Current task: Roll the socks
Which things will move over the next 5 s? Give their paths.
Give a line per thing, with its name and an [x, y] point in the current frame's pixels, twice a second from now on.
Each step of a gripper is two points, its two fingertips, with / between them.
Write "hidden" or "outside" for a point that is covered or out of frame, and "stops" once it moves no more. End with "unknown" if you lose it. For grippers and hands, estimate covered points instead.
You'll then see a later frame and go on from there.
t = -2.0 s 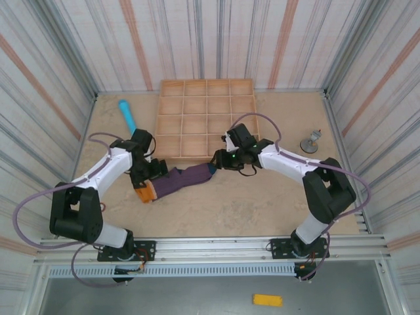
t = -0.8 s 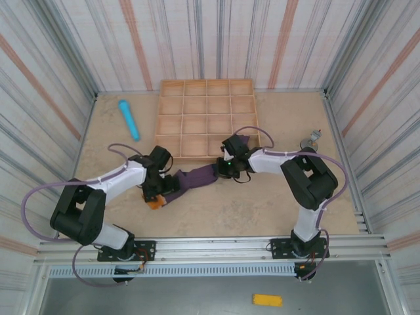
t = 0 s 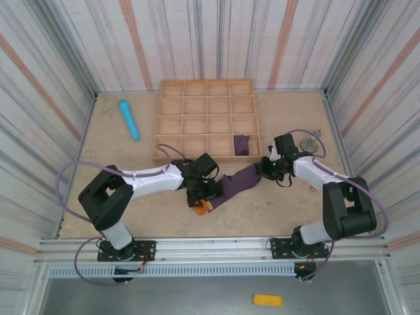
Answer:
purple sock with orange cuff: [228, 187] [227, 188] [227, 188] [227, 188] [227, 188] [228, 187] [232, 186] [242, 184] [251, 182] [253, 184] [255, 183]
robot's left gripper: [203, 205]/[224, 198] [192, 187]/[213, 181] [172, 186]/[192, 177] [168, 188]/[188, 179] [166, 191]/[186, 182] [166, 191]/[186, 182] [173, 194]/[192, 185] [188, 195]/[200, 191] [200, 198]/[211, 196] [207, 198]/[217, 196] [217, 197]/[225, 195]
robot's right gripper: [256, 172]/[259, 173] [241, 168]/[262, 170] [212, 196]/[227, 186] [195, 211]/[204, 200] [195, 210]/[201, 203] [197, 210]/[202, 204] [203, 205]/[203, 204] [212, 203]/[213, 202] [223, 196]/[223, 196] [227, 203]/[227, 203] [227, 202]/[228, 202]

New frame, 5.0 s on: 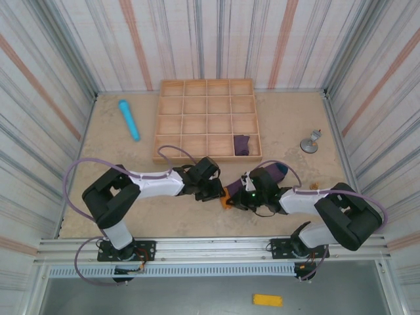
purple sock with orange cuff: [255, 183] [257, 182] [252, 182] [248, 182] [247, 182] [246, 182] [247, 181] [250, 180] [255, 180] [263, 187] [267, 190]
robot's left gripper: [217, 197]/[225, 195] [221, 195]/[222, 195] [217, 195]/[217, 195] [212, 196]/[213, 195] [212, 196]/[213, 195] [212, 196]/[213, 196] [210, 194]/[210, 194] [201, 195]/[216, 189] [204, 195]/[215, 191] [209, 191]/[220, 188] [218, 196]/[228, 193]
robot's right gripper: [227, 202]/[228, 202] [229, 200]/[230, 200] [225, 196]/[233, 199] [218, 207]/[228, 198] [211, 209]/[217, 198] [214, 205]/[219, 197] [216, 197]/[217, 196] [220, 195]/[221, 194] [222, 195]/[224, 195] [232, 197]/[233, 198] [236, 201]/[237, 201]

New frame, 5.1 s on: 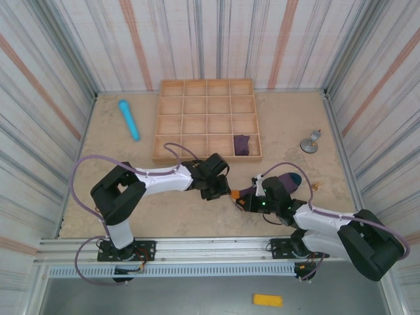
purple sock with orange cuff: [268, 190] [269, 190] [270, 190] [258, 188] [243, 187] [229, 187] [236, 186] [236, 186] [238, 185] [246, 184] [259, 183]
robot's left gripper: [220, 196]/[230, 192] [229, 197]/[239, 193] [236, 196]/[237, 195] [220, 189]/[222, 188] [195, 197]/[197, 196] [199, 203]/[201, 202] [206, 204]/[208, 202] [207, 204]/[208, 202] [207, 204]/[209, 202] [203, 205]/[215, 195] [210, 199]/[219, 195]
robot's right gripper: [237, 201]/[238, 201] [238, 200]/[239, 201] [238, 200]/[239, 201] [229, 192]/[237, 191] [215, 203]/[227, 195] [214, 214]/[220, 205] [213, 213]/[219, 204] [214, 213]/[217, 209] [216, 211]/[217, 210] [228, 208]/[229, 207] [242, 202]/[243, 202]

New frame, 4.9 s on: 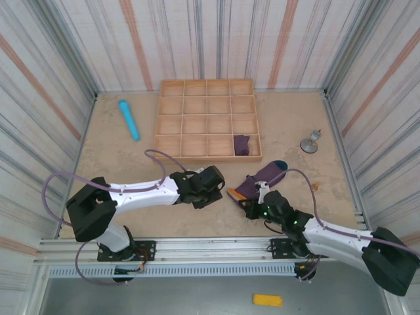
purple sock with orange cuff: [259, 183] [261, 183] [264, 183] [266, 182] [267, 182] [259, 180] [247, 181] [234, 182] [233, 182] [236, 180] [239, 179]
robot's left gripper: [209, 199]/[219, 194] [220, 201]/[228, 197] [231, 200]/[237, 198] [234, 199]/[241, 195] [241, 195]/[244, 193] [231, 190]/[232, 190] [214, 192]/[215, 192] [207, 194]/[208, 194] [206, 194]/[207, 194] [196, 199]/[210, 189] [198, 193]/[218, 185]
robot's right gripper: [240, 202]/[241, 202] [245, 203]/[246, 203] [244, 202]/[246, 203] [245, 201]/[246, 202] [246, 201]/[247, 201] [239, 197]/[244, 201] [223, 197]/[232, 195] [212, 208]/[220, 197] [209, 205]/[214, 196] [211, 196]/[213, 195] [216, 190]/[217, 190]

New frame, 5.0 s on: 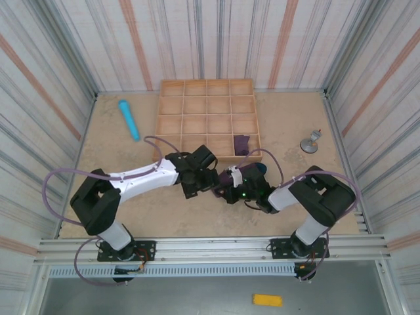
purple sock with orange cuff: [239, 179] [240, 179] [243, 178] [245, 178] [248, 177] [240, 178] [231, 187] [238, 186] [240, 186] [243, 186] [247, 186]
robot's left gripper: [198, 194]/[218, 186] [202, 191]/[214, 186] [211, 186]/[220, 182] [215, 185]/[223, 181] [223, 180]/[227, 178] [218, 180]/[218, 180] [204, 194]/[205, 194] [214, 195]/[215, 194] [215, 195]/[216, 194] [213, 196]/[221, 191] [209, 190]/[223, 182]
robot's right gripper: [216, 191]/[217, 190] [220, 190]/[221, 190] [225, 188]/[226, 188] [228, 187]/[228, 187] [229, 185]/[230, 186] [225, 188]/[230, 189] [220, 202]/[230, 195] [220, 208]/[229, 197] [218, 203]/[227, 193] [224, 196]/[224, 196] [231, 195]/[232, 195]

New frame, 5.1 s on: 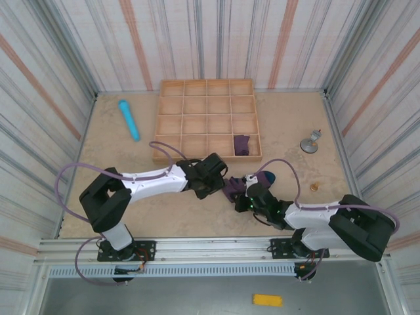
purple sock with orange cuff: [248, 186] [255, 186] [260, 186] [261, 187] [263, 187] [242, 187] [230, 191] [227, 190] [219, 185] [217, 187] [217, 189]
robot's left gripper: [209, 191]/[222, 184] [220, 188]/[230, 184] [232, 188]/[240, 185] [238, 187]/[244, 185] [242, 186]/[245, 185] [218, 186]/[221, 185] [204, 191]/[207, 190] [204, 192]/[207, 191] [202, 195]/[205, 194] [199, 196]/[202, 195] [204, 195]/[206, 193]
robot's right gripper: [232, 195]/[233, 195] [243, 194]/[244, 195] [246, 195]/[247, 196] [246, 194]/[247, 195] [247, 194]/[248, 195] [235, 188]/[245, 191] [245, 186]/[256, 189] [244, 187]/[245, 187] [233, 170]/[233, 171] [225, 171]/[237, 171] [224, 191]/[241, 183]

